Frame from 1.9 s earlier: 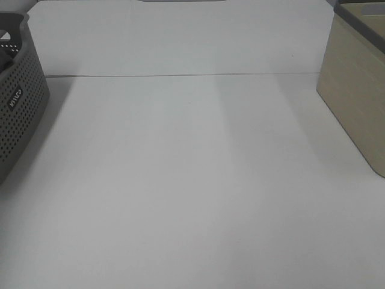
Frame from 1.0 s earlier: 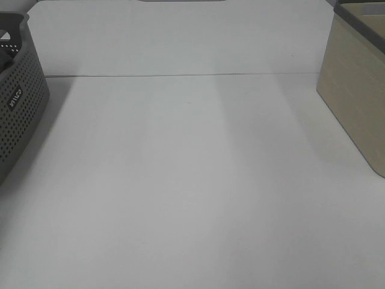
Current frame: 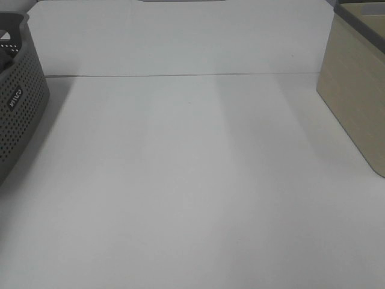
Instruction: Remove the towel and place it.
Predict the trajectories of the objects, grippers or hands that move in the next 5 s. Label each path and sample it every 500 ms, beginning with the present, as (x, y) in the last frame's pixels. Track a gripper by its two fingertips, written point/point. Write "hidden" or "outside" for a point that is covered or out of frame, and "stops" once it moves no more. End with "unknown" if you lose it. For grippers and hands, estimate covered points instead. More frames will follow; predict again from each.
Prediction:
dark grey towel: (4, 61) (4, 62) (4, 62) (9, 63) (26, 63) (43, 62) (62, 56) (68, 61) (69, 59) (62, 62) (60, 63)
right gripper: outside outside outside outside outside (312, 105)/(329, 68) (260, 64)/(270, 38) (183, 46)/(191, 22) (142, 70)/(143, 41) (114, 71)/(130, 32) (87, 99)/(112, 38)

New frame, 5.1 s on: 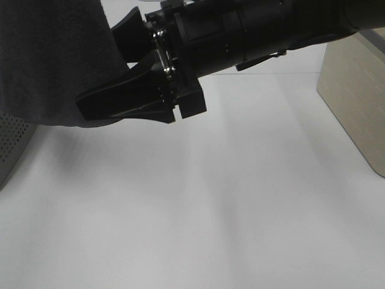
dark grey towel: (60, 63) (61, 65) (62, 66) (63, 66) (64, 66) (65, 67) (75, 57) (82, 36) (158, 49) (172, 54) (172, 50)
right gripper: (79, 107)/(107, 40) (94, 116)/(116, 54) (104, 112)/(119, 63) (113, 110)/(121, 71) (100, 110)/(118, 71) (101, 106)/(112, 89) (130, 57)/(134, 48) outside outside outside outside

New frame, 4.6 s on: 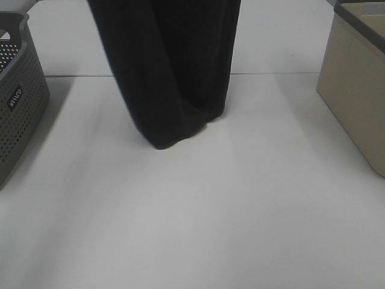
dark grey towel: (173, 54) (172, 48) (171, 43) (172, 37) (183, 36) (192, 35) (164, 39) (166, 36) (152, 34) (157, 41) (167, 45)

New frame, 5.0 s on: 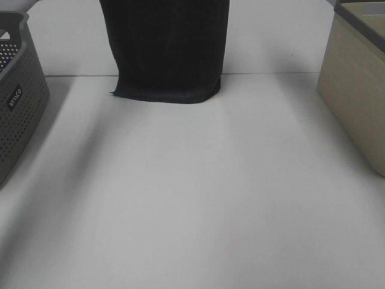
dark grey towel: (167, 45) (166, 44) (165, 45) (152, 56) (138, 65) (152, 80) (159, 122) (166, 179) (172, 207) (174, 208) (175, 208)
right gripper: outside outside outside outside outside outside (314, 79)/(310, 67) (311, 194)/(306, 186) (311, 270)/(306, 264) outside outside

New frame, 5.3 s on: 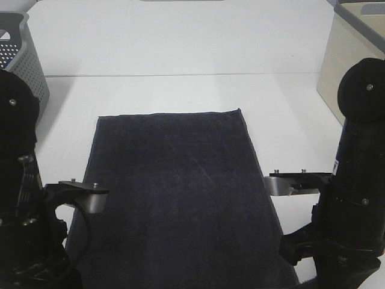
left gripper: outside outside outside outside (81, 158)/(129, 178) (60, 134)/(110, 145) (55, 118)/(103, 121) (72, 120)/(117, 121) (72, 129)/(115, 127) (66, 133)/(105, 127) (73, 128)/(111, 120)
right gripper: outside outside outside (291, 288)/(328, 288) (279, 188)/(320, 191) (267, 121)/(314, 128) (258, 93)/(304, 100) (251, 98)/(290, 107) (245, 107)/(280, 118) (241, 110)/(274, 122) (239, 108)/(271, 118)

